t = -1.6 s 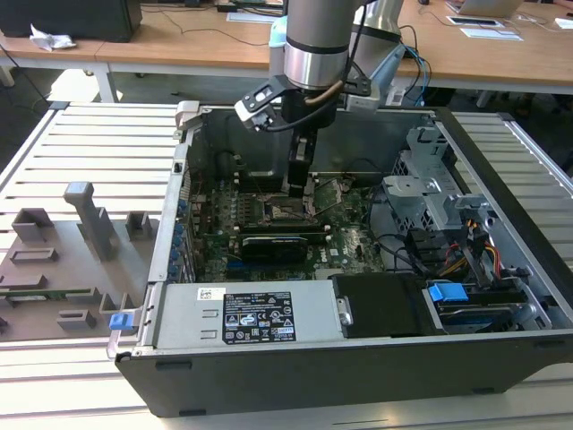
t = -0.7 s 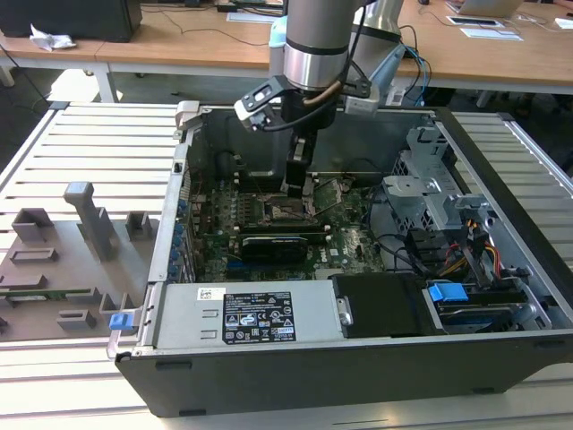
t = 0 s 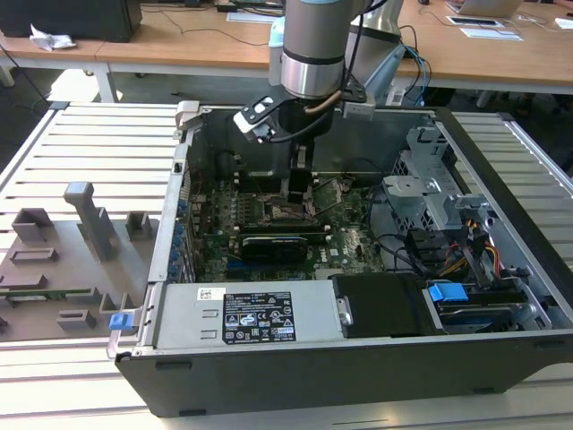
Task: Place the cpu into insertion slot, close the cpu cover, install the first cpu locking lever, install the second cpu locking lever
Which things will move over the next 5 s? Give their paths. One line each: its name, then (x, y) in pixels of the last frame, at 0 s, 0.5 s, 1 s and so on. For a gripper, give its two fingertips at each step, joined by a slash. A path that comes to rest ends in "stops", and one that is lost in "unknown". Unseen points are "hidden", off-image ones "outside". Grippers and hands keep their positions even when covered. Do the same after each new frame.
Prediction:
square silver CPU: (295, 192) (292, 196) (290, 199) stops
gripper: (295, 202)/(296, 184) (292, 207)/(291, 189) (290, 210)/(288, 192) (288, 212)/(285, 194) (287, 213)/(284, 195) (287, 215)/(284, 197) stops

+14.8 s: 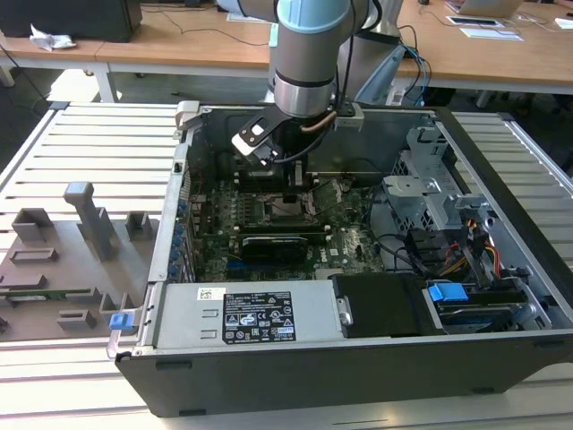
gripper: (290, 201)/(290, 201) (291, 185)/(291, 184) (293, 171)/(293, 170) (293, 169)/(293, 168) (293, 168)/(293, 168) (294, 168)/(294, 168) (306, 168)/(306, 168) (323, 168)/(323, 168) (343, 169)/(343, 168) (351, 168)/(351, 168) (350, 173)/(350, 173)

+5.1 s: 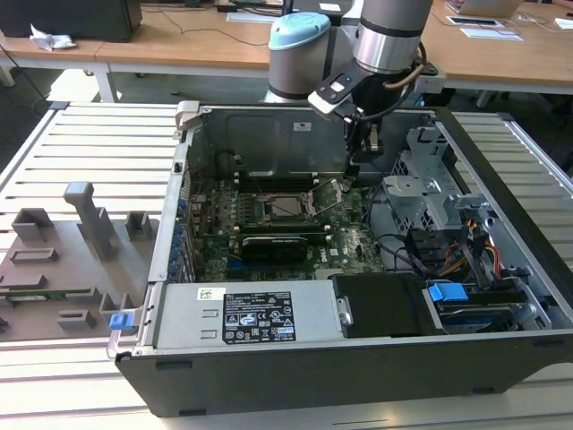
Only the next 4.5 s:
gripper: (350, 174)/(350, 174) (356, 173)/(356, 173) (359, 177)/(359, 176) (358, 181)/(357, 181) (356, 185)/(356, 185) (354, 187)/(354, 187) (349, 188)/(349, 188) (343, 188)/(343, 188) (339, 188)/(339, 188) (333, 188)/(333, 188)

